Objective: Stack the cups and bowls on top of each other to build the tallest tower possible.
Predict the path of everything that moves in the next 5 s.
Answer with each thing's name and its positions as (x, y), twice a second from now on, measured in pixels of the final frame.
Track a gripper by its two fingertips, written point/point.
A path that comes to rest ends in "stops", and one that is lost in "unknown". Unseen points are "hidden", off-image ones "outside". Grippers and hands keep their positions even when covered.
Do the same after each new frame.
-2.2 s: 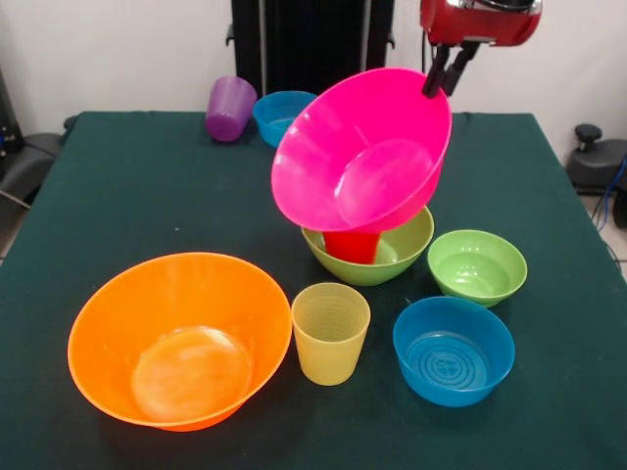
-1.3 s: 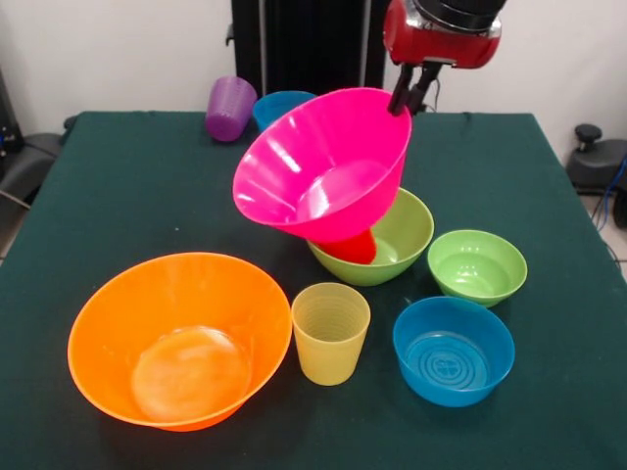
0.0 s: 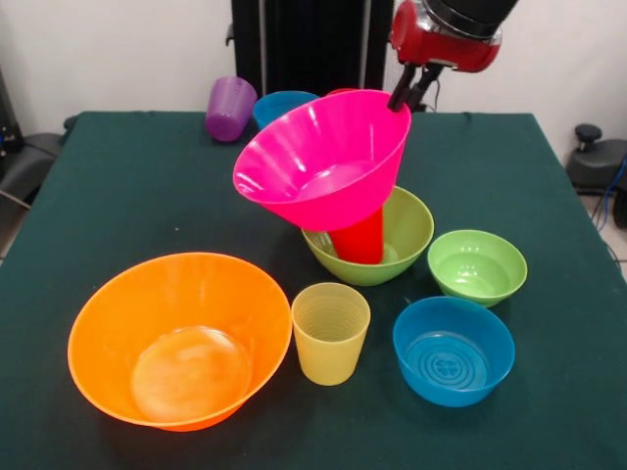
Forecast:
large pink bowl: (325, 160) (341, 157) (337, 157) (332, 156) (338, 155) (346, 155) (354, 156) (359, 157) (376, 148) (389, 138) (392, 143)
red cup: (353, 230) (352, 230) (350, 229) (353, 229) (355, 231) (358, 232) (360, 234) (365, 234) (373, 235) stops
gripper: (400, 110)/(400, 110) (425, 118)/(425, 118) (423, 134)/(423, 134) (416, 141)/(416, 141) (422, 143)/(422, 143) (432, 153)/(432, 153) (442, 162)/(442, 162) (441, 151)/(441, 151) (463, 99)/(463, 99) (471, 88)/(471, 88) (474, 88)/(474, 88)

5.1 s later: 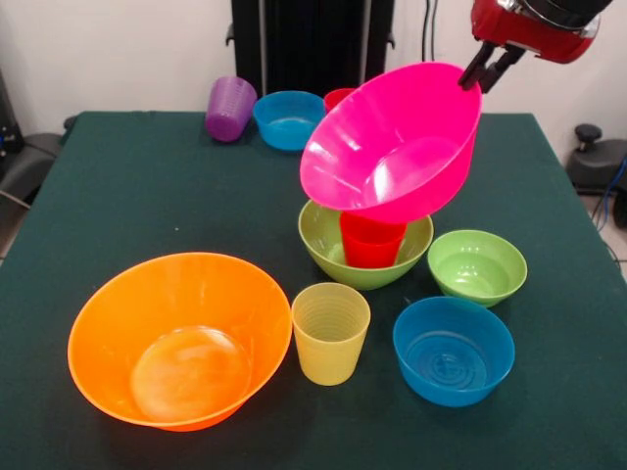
large pink bowl: (393, 144) (368, 156) (342, 162) (335, 160) (332, 161) (334, 158) (339, 150) (354, 149) (369, 151) (374, 155) (367, 159)
red cup: (372, 235) (363, 235) (356, 235) (356, 234) (362, 233) (364, 232) (362, 231) (370, 234) (369, 235) (363, 235) (356, 235)
gripper: (474, 89)/(474, 89) (451, 111)/(451, 111) (421, 118)/(421, 118) (413, 116)/(413, 116) (415, 129)/(415, 129) (423, 151)/(423, 151) (424, 148)/(424, 148) (434, 122)/(434, 122) (457, 100)/(457, 100) (459, 109)/(459, 109) (452, 114)/(452, 114)

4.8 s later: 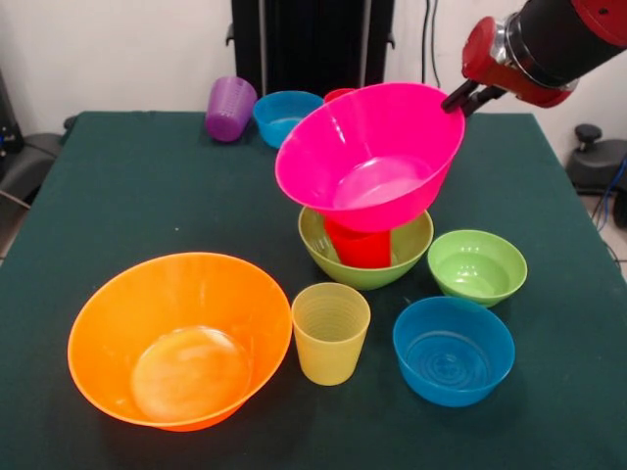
large pink bowl: (370, 157) (362, 162) (358, 165) (361, 164) (358, 164) (359, 168) (362, 172) stops
red cup: (358, 235) (355, 235) (363, 234) (369, 234) (364, 235) (368, 234) stops
gripper: (454, 112)/(454, 112) (445, 118)/(445, 118) (443, 132)/(443, 132) (445, 133)/(445, 133) (442, 134)/(442, 134) (448, 153)/(448, 153) (454, 169)/(454, 169) (459, 171)/(459, 171) (459, 171)/(459, 171) (459, 171)/(459, 171) (470, 175)/(449, 167)

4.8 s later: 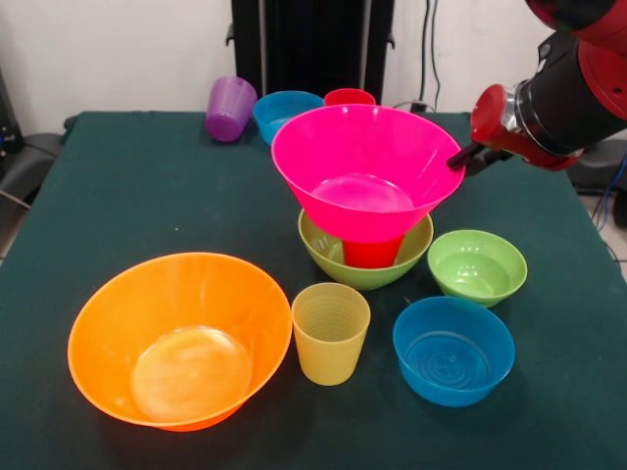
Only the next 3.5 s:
large pink bowl: (367, 172) (360, 173) (348, 170) (315, 165) (262, 173) (251, 177) stops
red cup: (373, 235) (371, 235) (364, 234) (357, 233) (366, 236) stops
gripper: (461, 172)/(458, 171) (474, 178)/(443, 167) (474, 179)/(444, 167) (486, 129)/(454, 116) (514, 26)/(477, 6) (516, 21)/(476, 0) (484, 134)/(443, 117) (387, 201)/(347, 189)

